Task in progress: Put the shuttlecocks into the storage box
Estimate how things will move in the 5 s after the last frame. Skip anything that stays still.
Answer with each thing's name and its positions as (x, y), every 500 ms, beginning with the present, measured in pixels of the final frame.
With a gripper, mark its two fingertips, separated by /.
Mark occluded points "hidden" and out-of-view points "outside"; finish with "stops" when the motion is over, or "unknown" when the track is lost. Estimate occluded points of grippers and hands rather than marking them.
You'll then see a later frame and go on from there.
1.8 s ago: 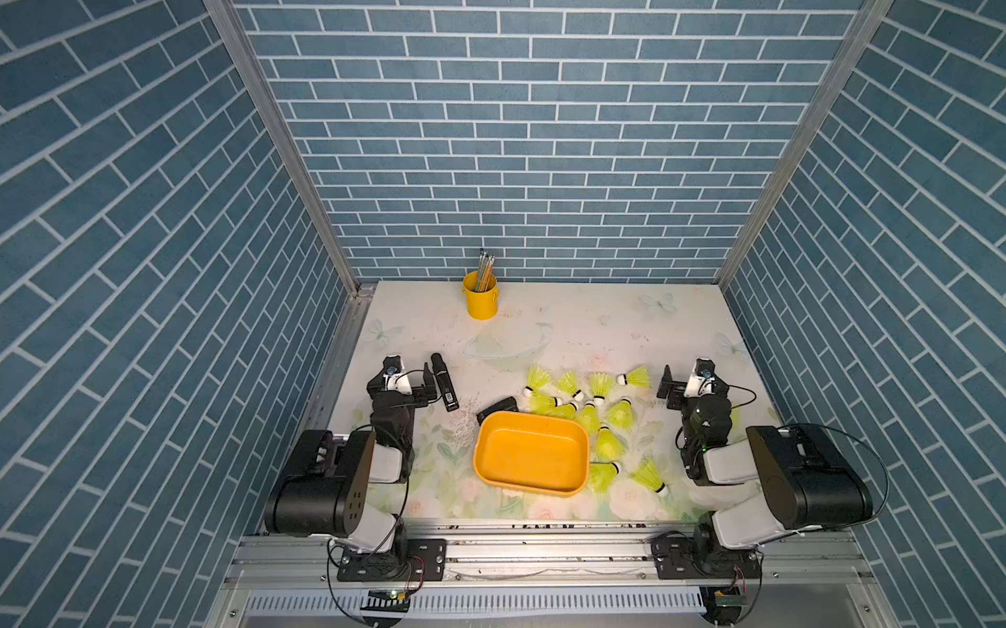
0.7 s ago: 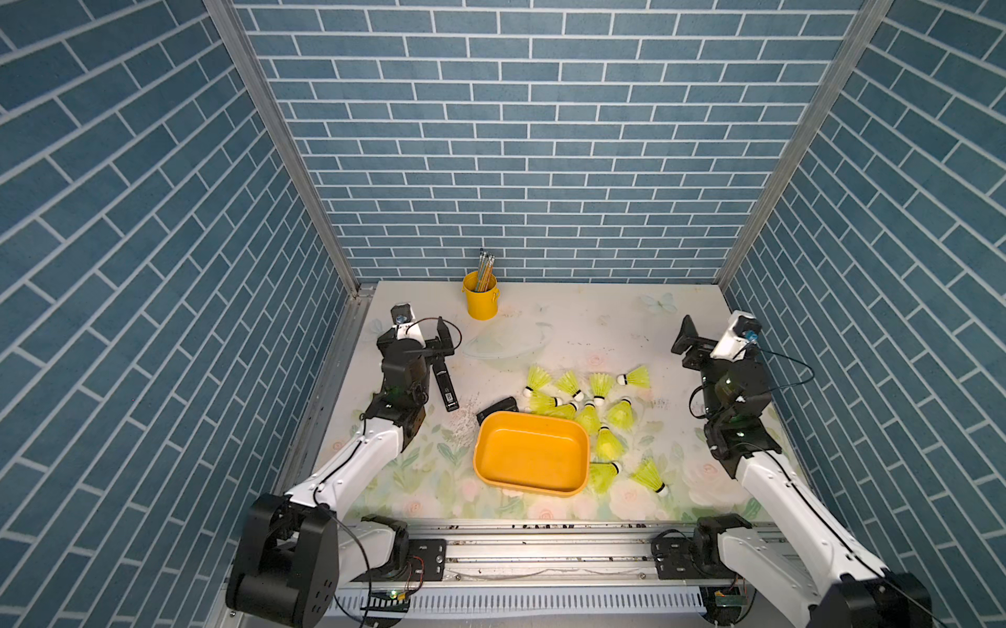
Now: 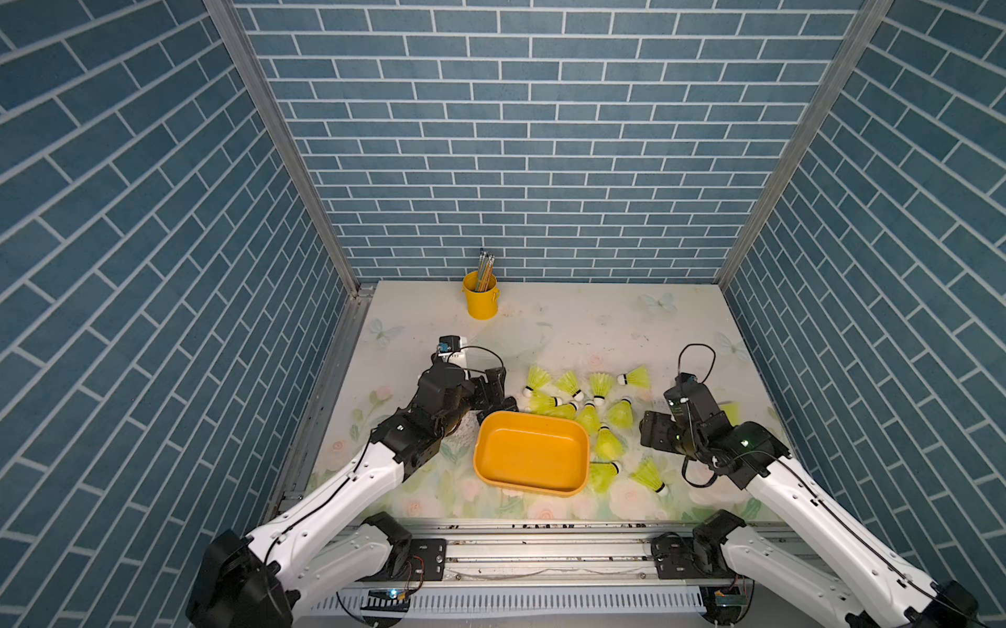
robot's left gripper: (470, 374)/(504, 371) (492, 401)/(523, 404) (495, 405)/(525, 410) (496, 404)/(525, 408) (496, 401)/(525, 406) (499, 400)/(527, 404) (505, 410)/(529, 414) (519, 440)/(540, 448) (542, 459)/(561, 470) (544, 445)/(565, 456) (509, 422)/(533, 426)
robot's right gripper: (641, 426)/(676, 432) (635, 474)/(669, 474) (637, 485)/(674, 485) (634, 485)/(666, 484) (641, 471)/(667, 474) (641, 468)/(662, 472) (644, 468)/(656, 470) (644, 466)/(656, 469) (644, 466)/(655, 468) (618, 436)/(630, 437) (568, 454)/(579, 453)

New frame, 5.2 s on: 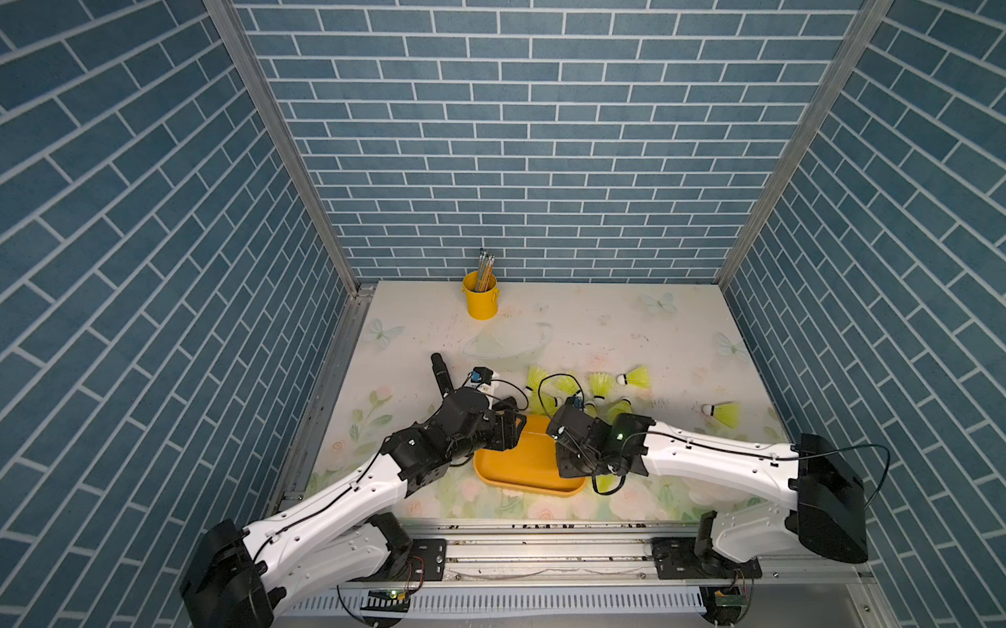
yellow shuttlecock: hidden hidden hidden hidden hidden (607, 443) hidden hidden (597, 417) (594, 400) hidden
yellow shuttlecock: (588, 418) (588, 418) (588, 418) hidden hidden (588, 416) (588, 416) (586, 411) (582, 400) (583, 387) (580, 380)
yellow shuttlecock: (599, 388) (599, 388) (599, 388) (599, 388) hidden (599, 388) (599, 388) (599, 387) (600, 379) (600, 370) (598, 365)
robot's left gripper: (501, 417)/(526, 420) (494, 419)/(519, 421) (495, 423)/(520, 424) (499, 425)/(523, 428) (523, 436)/(545, 442) (526, 436)/(549, 443) (525, 437)/(548, 444) (525, 436)/(548, 442) (530, 434)/(554, 439) (534, 426)/(558, 431) (535, 423)/(559, 427)
robot's right gripper: (560, 462)/(571, 461) (563, 471)/(574, 470) (561, 468)/(576, 469) (557, 454)/(576, 454) (608, 449)/(628, 448) (629, 485)/(651, 483) (612, 481)/(640, 478) (613, 459)/(640, 457) (600, 447)/(628, 442) (595, 423)/(621, 419) (587, 410)/(610, 404)

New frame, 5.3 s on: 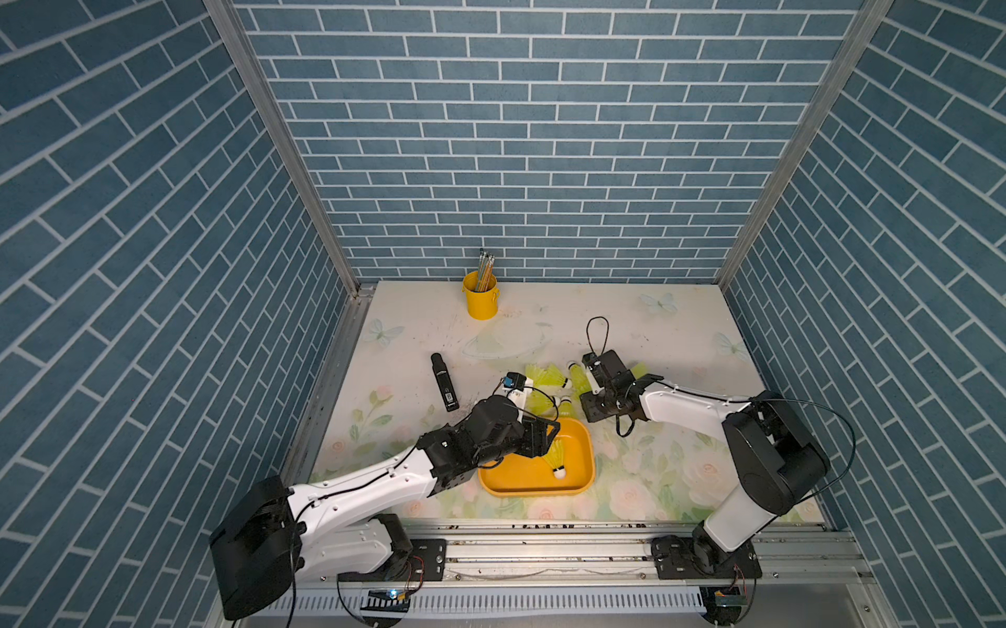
yellow shuttlecock: hidden hidden hidden hidden (557, 412) (518, 438) (500, 446) stops
robot's left gripper: (535, 421)/(559, 426) (536, 420)/(560, 425) (536, 420)/(560, 425) (533, 418)/(556, 423) (504, 416)/(529, 417) (469, 424)/(496, 420) (462, 434)/(488, 430) (461, 434)/(487, 430) (464, 433)/(490, 429) stops
robot's right gripper: (584, 407)/(602, 400) (584, 408)/(599, 402) (587, 408)/(596, 404) (592, 403)/(601, 400) (555, 432)/(565, 428) (513, 463)/(522, 460) (501, 466)/(511, 464) (495, 467)/(505, 466) (491, 468)/(505, 468) (498, 467)/(514, 467) (502, 461)/(520, 458)

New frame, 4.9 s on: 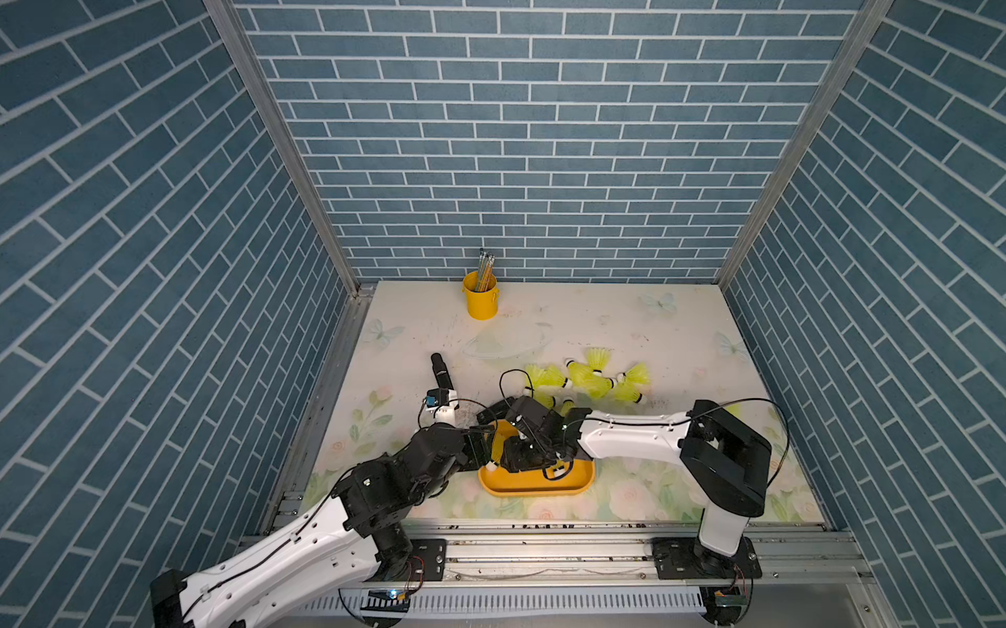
robot's left gripper: (468, 432)/(494, 429) (472, 432)/(498, 429) (474, 432)/(500, 429) (477, 431)/(502, 427) (495, 422)/(521, 422) (527, 404)/(553, 405) (546, 400)/(572, 403) (552, 394)/(577, 398) stops
robot's right gripper: (502, 463)/(519, 461) (502, 454)/(518, 450) (502, 453)/(519, 448) (506, 451)/(524, 446) (551, 407)/(569, 404) (636, 387)/(655, 387) (644, 397)/(664, 389) (638, 405)/(654, 394) (633, 407)/(648, 395) (626, 399)/(638, 389) (617, 400)/(629, 390)

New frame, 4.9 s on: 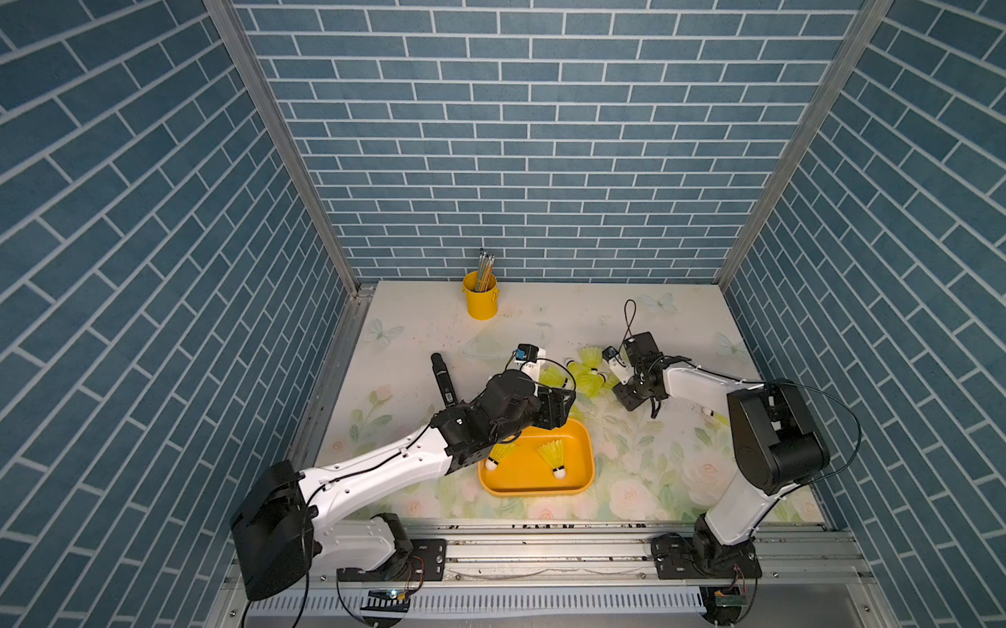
yellow shuttlecock: hidden hidden hidden hidden (608, 389) (587, 402) (550, 430) (529, 449) (531, 452) (539, 451) (544, 452)
robot's left gripper: (548, 391)/(574, 394) (547, 392)/(573, 396) (546, 393)/(572, 397) (545, 392)/(571, 396) (540, 394)/(566, 398) (521, 401)/(547, 403) (488, 419)/(514, 418) (480, 428)/(506, 426) stops
robot's right gripper: (618, 399)/(630, 390) (610, 402)/(623, 391) (611, 400)/(620, 391) (613, 403)/(620, 397) (615, 403)/(624, 399) (584, 415)/(594, 411) (532, 457)/(541, 452) (524, 467)/(533, 464) (527, 472)/(536, 470) (536, 468)/(546, 466) (542, 470)/(552, 468)

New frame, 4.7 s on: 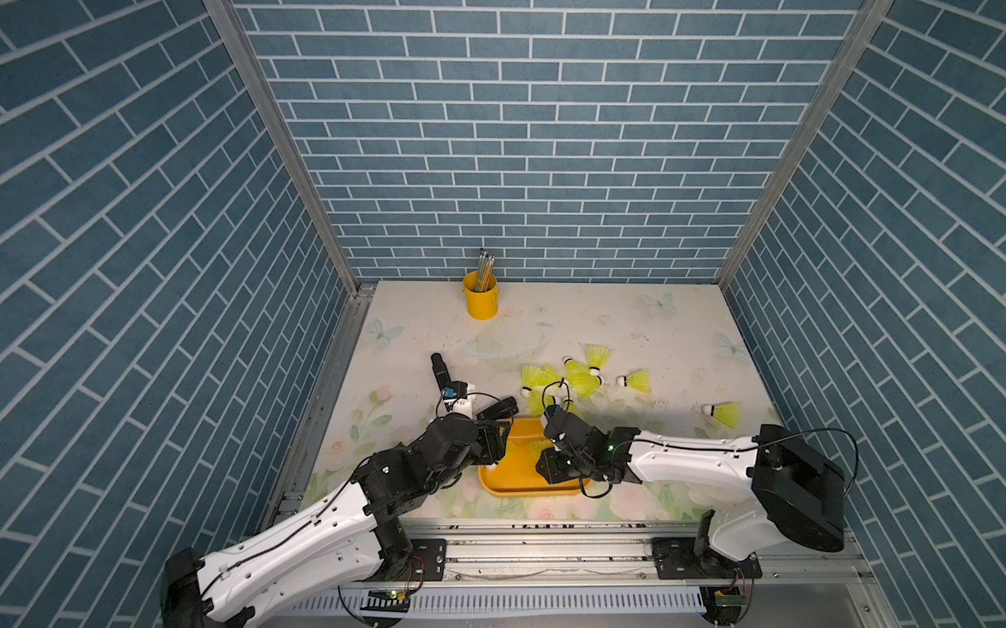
robot's left gripper: (483, 427)/(509, 426) (485, 426)/(511, 425) (487, 425)/(513, 424) (488, 424)/(514, 423) (489, 425)/(515, 424) (497, 441)/(520, 442) (497, 464)/(520, 465) (494, 470)/(519, 470) (522, 430)/(549, 431) (549, 387)/(575, 389) (600, 364)/(623, 371)
robot's right gripper: (538, 468)/(548, 466) (542, 469)/(555, 467) (542, 467)/(557, 466) (541, 464)/(555, 464) (540, 464)/(557, 463) (541, 462)/(558, 461) (541, 459)/(558, 459) (540, 455)/(558, 455) (556, 396)/(575, 400) (658, 375)/(676, 387) (699, 399)/(709, 418)

